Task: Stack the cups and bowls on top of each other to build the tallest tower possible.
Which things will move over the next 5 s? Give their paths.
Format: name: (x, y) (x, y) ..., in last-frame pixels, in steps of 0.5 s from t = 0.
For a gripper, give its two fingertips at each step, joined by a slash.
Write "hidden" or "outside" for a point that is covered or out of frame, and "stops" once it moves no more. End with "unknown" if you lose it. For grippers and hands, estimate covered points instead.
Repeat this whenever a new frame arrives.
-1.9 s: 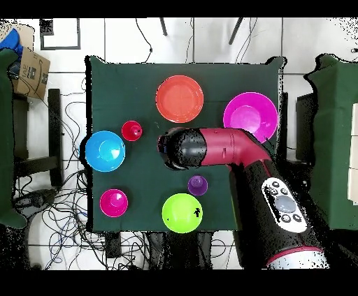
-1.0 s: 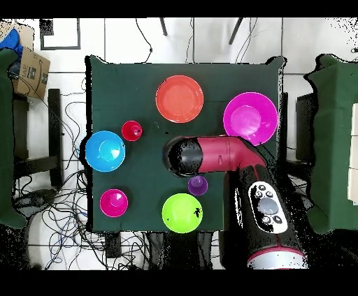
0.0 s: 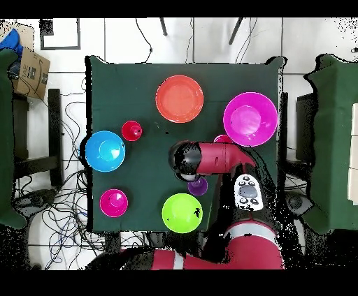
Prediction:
gripper: (193, 165)/(203, 168) (196, 172)/(206, 176) (194, 169)/(205, 173) (193, 160)/(203, 165) (192, 161)/(202, 167) (194, 162)/(203, 169) (192, 161)/(201, 167) (188, 164)/(197, 170) (179, 168)/(189, 174) (182, 170)/(191, 176) (185, 177)/(193, 183)

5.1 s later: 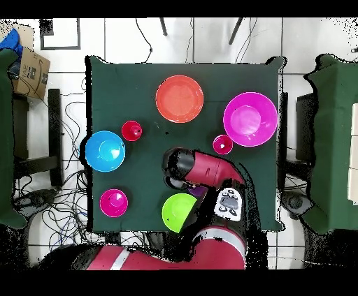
purple cup: (197, 185) (197, 185) (198, 185) (199, 183) (198, 181) (197, 183) (196, 181) (195, 179) (194, 178) stops
gripper: (185, 177)/(193, 183) (187, 182)/(195, 188) (190, 179)/(198, 185) (197, 169)/(205, 175) (196, 165)/(204, 171) (192, 168)/(200, 174) (191, 167)/(199, 174) (191, 165)/(197, 171) (194, 168)/(194, 168) stops

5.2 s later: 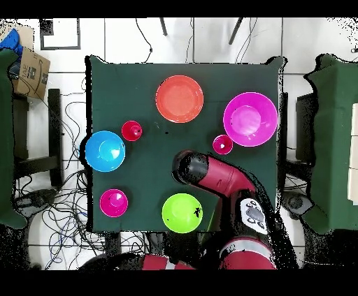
purple cup: (194, 175) (192, 171) (190, 168) (189, 164) (189, 159) (188, 151) (183, 134) (181, 125) (181, 127) (183, 127) (185, 120)
gripper: (194, 164)/(194, 164) (190, 159)/(190, 159) (186, 159)/(186, 159) (181, 161)/(181, 161) (182, 151)/(182, 151) (181, 141)/(181, 141) (177, 124)/(177, 124) (175, 115)/(175, 115) (176, 119)/(176, 119) (178, 119)/(178, 119) (180, 111)/(180, 111)

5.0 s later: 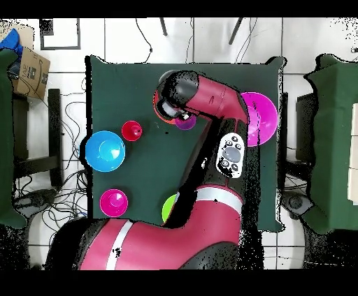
purple cup: (185, 120) (185, 116) (183, 111) (181, 103) (179, 99) (178, 99) (176, 99) (175, 98) stops
gripper: (180, 111)/(180, 111) (180, 107)/(180, 107) (178, 102)/(178, 102) (176, 93)/(176, 93) (174, 90)/(174, 90) (173, 89)/(173, 89) (169, 90)/(169, 90) (170, 88)/(170, 88) (171, 84)/(171, 84) stops

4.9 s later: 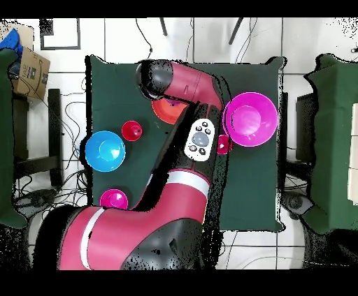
gripper: (171, 85)/(171, 85) (170, 87)/(177, 95) (170, 91)/(178, 99) (171, 94)/(178, 101) (174, 94)/(181, 102) (174, 87)/(182, 96) (174, 87)/(182, 96) (181, 99)/(188, 108) (195, 114)/(202, 124) (194, 138)/(201, 148) (192, 153)/(198, 163)

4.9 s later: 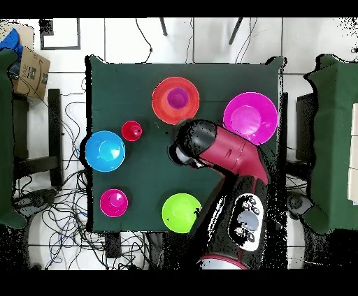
gripper: (192, 152)/(199, 162) (191, 159)/(197, 169) (183, 156)/(190, 166) (176, 161)/(182, 170) (180, 166)/(186, 175) (183, 170)/(188, 179) (185, 171)/(191, 180) (184, 172)/(189, 181) (183, 173)/(188, 182) (181, 174)/(186, 184) (178, 179)/(183, 189)

